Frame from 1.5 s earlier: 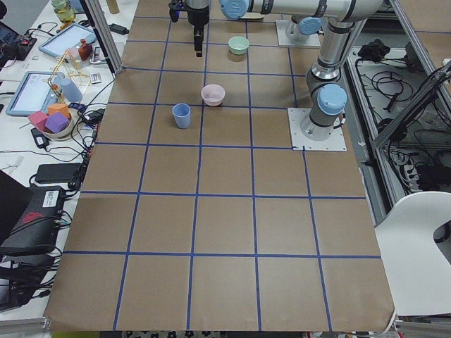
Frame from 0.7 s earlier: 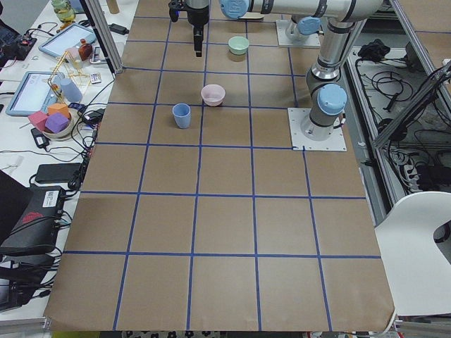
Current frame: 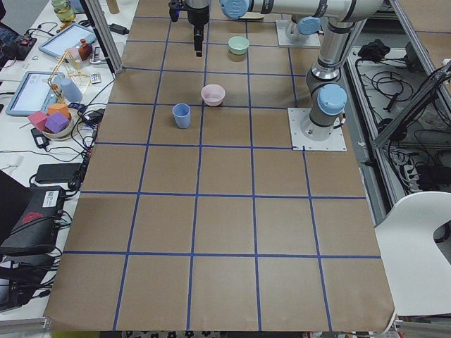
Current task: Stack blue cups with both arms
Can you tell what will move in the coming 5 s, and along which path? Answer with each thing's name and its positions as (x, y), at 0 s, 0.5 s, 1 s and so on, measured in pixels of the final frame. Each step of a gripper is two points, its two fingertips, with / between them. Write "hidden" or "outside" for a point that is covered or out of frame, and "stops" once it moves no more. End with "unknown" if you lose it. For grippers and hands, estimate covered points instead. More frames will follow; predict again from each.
blue cup: (182, 116) (182, 116) (182, 116) (182, 116) (182, 116) (182, 116) (182, 116) (182, 116) (182, 116) (181, 102) (180, 85)
robot's left gripper: (199, 57)/(200, 42) (199, 57)/(200, 42) (199, 57)/(200, 42) (199, 57)/(200, 42) (199, 58)/(200, 43) (188, 67)/(189, 52) (168, 90)/(169, 75) (178, 107)/(179, 93) (182, 111)/(182, 103) (179, 103)/(179, 103) (178, 79)/(178, 79)
robot's right gripper: outside outside outside outside outside outside outside outside outside (196, 7)/outside (195, 13)/(198, 4)

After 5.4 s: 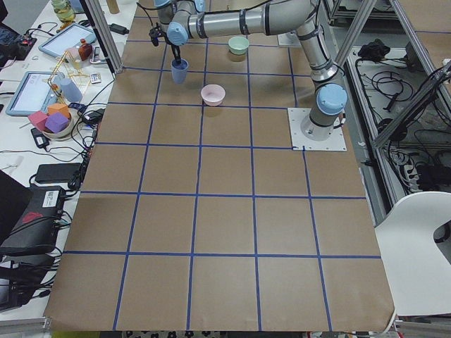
blue cup: (180, 71) (188, 68) (197, 64) stops
blue cup: hidden hidden hidden hidden hidden (194, 22) (194, 31) (194, 39) (194, 46) (195, 49) (197, 52)
robot's left gripper: (180, 64)/(179, 63) (192, 52)/(192, 51) (199, 55)/(199, 54) (199, 55)/(198, 51) (187, 55)/(185, 43) (190, 48)/(190, 34) (196, 52)/(196, 38) (203, 53)/(202, 40) stops
robot's right gripper: (196, 16)/(199, 7) (196, 17)/(197, 14) (196, 10)/(196, 10) (194, 6)/(194, 5) (194, 5)/(195, 4) (197, 18)/(197, 17) (197, 31)/(197, 31) (195, 37)/(196, 36) (195, 41)/(196, 40) (197, 44)/(197, 44) (194, 44)/(196, 39)

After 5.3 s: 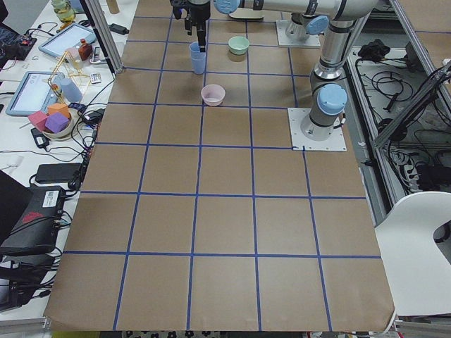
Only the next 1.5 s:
robot's right gripper: (189, 33)/(192, 25) (195, 3)/outside outside outside

